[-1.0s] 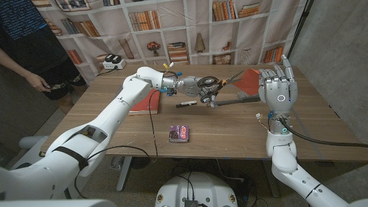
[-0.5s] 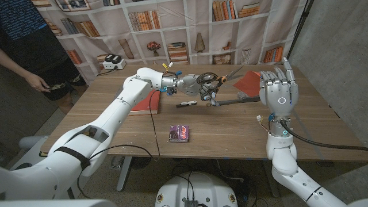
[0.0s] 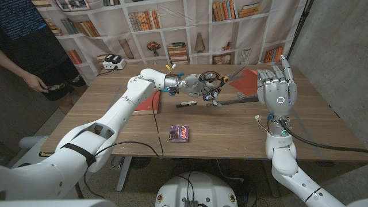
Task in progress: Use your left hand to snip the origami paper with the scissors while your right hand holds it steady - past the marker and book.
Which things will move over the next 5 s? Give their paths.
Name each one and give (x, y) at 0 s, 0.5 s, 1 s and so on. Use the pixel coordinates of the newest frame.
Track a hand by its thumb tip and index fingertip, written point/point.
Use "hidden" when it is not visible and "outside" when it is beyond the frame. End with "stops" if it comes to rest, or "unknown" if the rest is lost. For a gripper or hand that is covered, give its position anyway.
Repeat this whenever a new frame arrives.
red origami paper: (247, 82) (250, 83) (248, 85) (246, 85) (250, 78) (258, 67) (257, 64) stops
left robot hand: (213, 76)/(214, 97) (215, 79)/(216, 98) (216, 79)/(217, 98) (216, 79)/(217, 97) (216, 79)/(218, 96) (217, 83)/(218, 94) (216, 84)/(217, 93) (216, 84)/(217, 93) (214, 86)/(215, 95) stops
right robot hand: (259, 78)/(259, 71) (254, 76)/(254, 69) (253, 77)/(253, 70) (251, 78)/(250, 71) (250, 78)/(248, 71) (249, 77)/(248, 70) (250, 75)/(249, 68) (251, 74)/(251, 67) (255, 71)/(255, 64) stops

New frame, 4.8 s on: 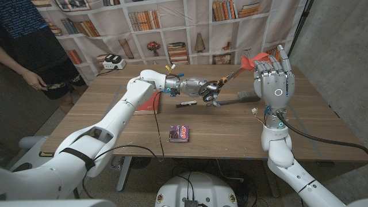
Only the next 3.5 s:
black and orange scissors: (219, 83) (218, 83) (216, 84) (212, 84) (208, 82) (202, 75) (201, 72) (199, 69)
red origami paper: (255, 63) (253, 66) (244, 71) (240, 72) (239, 71) (239, 70) (241, 67) (242, 65)
left robot hand: (213, 87)/(215, 95) (212, 84)/(214, 95) (210, 84)/(212, 96) (206, 84)/(209, 96) (201, 83)/(205, 95) (196, 75)/(201, 89) (194, 73)/(199, 86) (191, 70)/(197, 83)
right robot hand: (256, 68)/(256, 62) (255, 69)/(255, 62) (254, 68)/(254, 61) (254, 67)/(254, 60) (254, 64)/(255, 58) (254, 63)/(254, 56) (255, 61)/(256, 54) (257, 59)/(258, 52)

